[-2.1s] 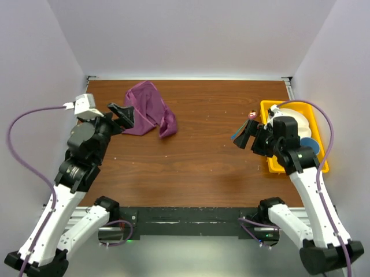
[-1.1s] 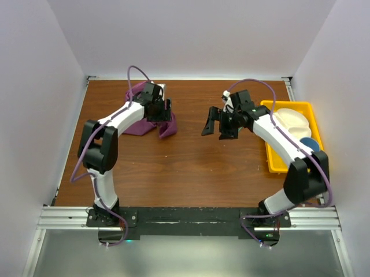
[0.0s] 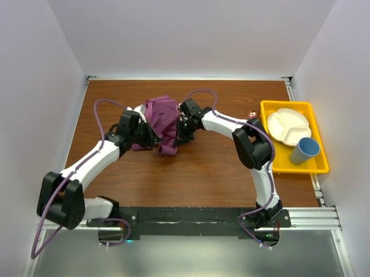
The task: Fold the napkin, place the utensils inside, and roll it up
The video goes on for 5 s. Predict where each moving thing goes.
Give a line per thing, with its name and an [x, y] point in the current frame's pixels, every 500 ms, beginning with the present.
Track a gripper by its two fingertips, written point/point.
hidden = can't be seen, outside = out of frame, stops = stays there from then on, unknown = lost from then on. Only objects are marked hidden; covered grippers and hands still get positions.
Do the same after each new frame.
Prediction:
purple cloth napkin: [158, 124] [178, 129] [183, 131] [184, 132] [184, 132] [185, 134] [194, 147] [196, 149] [197, 149] [198, 149] [198, 116]
robot's left gripper: [161, 140]/[161, 140] [150, 163]/[160, 160] [152, 132]/[165, 130] [152, 118]/[164, 117] [158, 112]/[160, 111] [155, 115]/[155, 115] [143, 106]/[144, 106] [171, 115]/[183, 117] [169, 116]/[180, 118] [175, 117]/[175, 117] [159, 84]/[159, 84]
robot's right gripper: [175, 145]/[175, 145] [202, 124]/[210, 123] [191, 116]/[206, 115] [191, 121]/[204, 119] [193, 124]/[203, 122] [198, 115]/[198, 115] [207, 184]/[211, 182] [216, 141]/[235, 142] [217, 147]/[235, 146] [225, 151]/[227, 150] [224, 119]/[224, 119]

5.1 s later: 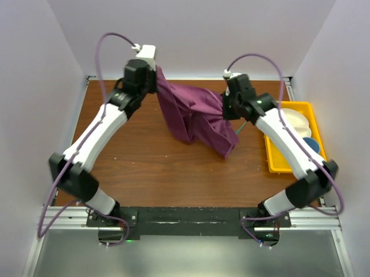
purple cloth napkin: [198, 113] [183, 109] [168, 131] [172, 146] [172, 147] [172, 147] [171, 146] stops
robot's left gripper: [156, 80]/[156, 80] [109, 81]/[109, 81] [120, 76]/[120, 76] [125, 108]/[133, 108] [137, 144]/[142, 145] [142, 166]/[142, 166] [114, 170]/[114, 170] [126, 155]/[128, 154] [142, 162]/[142, 162] [118, 169]/[118, 169] [111, 154]/[114, 152]
robot's right gripper: [224, 115]/[224, 115] [236, 103]/[236, 103] [218, 80]/[218, 80] [214, 113]/[229, 111] [197, 153]/[206, 151] [197, 156]/[200, 156] [201, 157]/[204, 156] [200, 150]/[205, 149] [199, 154]/[202, 153] [202, 152]/[205, 151] [203, 145]/[215, 143]

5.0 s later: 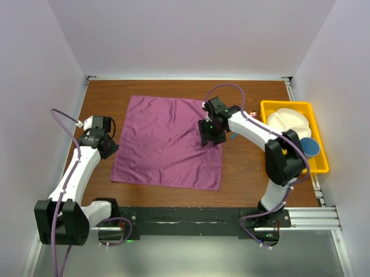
purple cloth napkin: [171, 144] [171, 144] [171, 144] [171, 144] [171, 144] [171, 144] [174, 142] [181, 138] [187, 133] [190, 132] [191, 130]
robot's left gripper: [110, 153]/[112, 151] [109, 161]/[115, 156] [105, 170]/[115, 161] [107, 180]/[115, 171] [111, 183]/[115, 177] [113, 177]/[113, 177] [118, 156]/[118, 156] [156, 125]/[156, 125] [193, 111]/[193, 111] [206, 108]/[206, 108] [211, 105]/[211, 105]
robot's right gripper: [203, 146]/[214, 144] [215, 176]/[228, 175] [207, 166]/[218, 165] [177, 159]/[189, 154] [178, 160]/[190, 154] [181, 160]/[193, 154] [189, 149]/[200, 147] [209, 132]/[220, 133] [224, 132]/[235, 134] [228, 135]/[239, 137] [228, 137]/[239, 139]

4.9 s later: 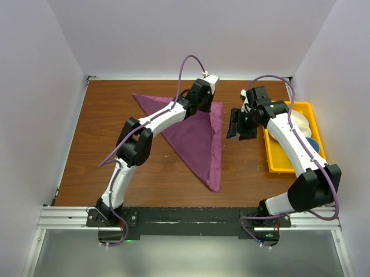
robot's left gripper: [210, 105]/[210, 105] [214, 102]/[214, 102] [215, 102]/[215, 102] [215, 99]/[218, 99] [195, 92]/[201, 93] [159, 92]/[162, 91] [155, 115]/[162, 114] [149, 128]/[155, 127] stops
robot's right gripper: [228, 137]/[239, 139] [228, 139]/[239, 141] [228, 140]/[239, 142] [228, 141]/[239, 143] [226, 155]/[237, 157] [219, 147]/[230, 148] [216, 104]/[220, 105] [219, 108]/[224, 108] [220, 107]/[223, 106] stops

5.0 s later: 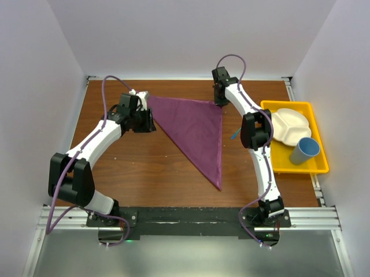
robot's left gripper: [149, 130]/[155, 129] [149, 130]/[155, 129] [149, 129]/[155, 129] [149, 129]/[155, 129] [149, 104]/[150, 103] [146, 96]/[146, 96] [144, 97]/[145, 96] [143, 98]/[145, 97] [152, 89]/[158, 88] [156, 129]/[163, 129] [151, 131]/[159, 130]
robot's right gripper: [221, 105]/[222, 105] [221, 105]/[221, 105] [221, 103]/[221, 103] [220, 103]/[221, 103] [212, 115]/[222, 115] [206, 162]/[209, 162] [211, 170]/[214, 171] [216, 182]/[219, 182] [220, 132]/[236, 136] [232, 121]/[242, 126] [238, 124]/[243, 127]

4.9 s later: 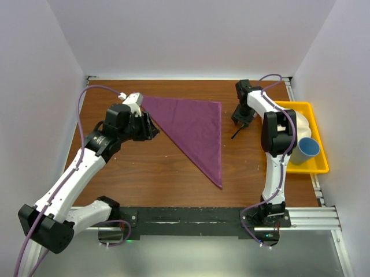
iridescent metal spoon: [245, 124] [246, 123] [225, 124] [201, 127] [177, 129] [172, 130] stops
robot's left gripper: [151, 131]/[159, 131] [154, 128]/[161, 127] [157, 128]/[164, 127] [149, 128]/[156, 127] [148, 129]/[156, 127] [148, 129]/[156, 127] [147, 128]/[155, 126] [136, 114]/[142, 110] [135, 101]/[139, 98] [137, 96]/[139, 95] [144, 94]/[144, 94]
robot's right gripper: [237, 124]/[244, 128] [246, 124]/[246, 124] [203, 109]/[203, 109] [179, 129]/[179, 129] [174, 130]/[174, 130] [174, 133]/[174, 133] [172, 133]/[175, 131] [185, 121]/[191, 119] [209, 125]/[216, 123] [214, 118]/[221, 117] [213, 123]/[220, 122]

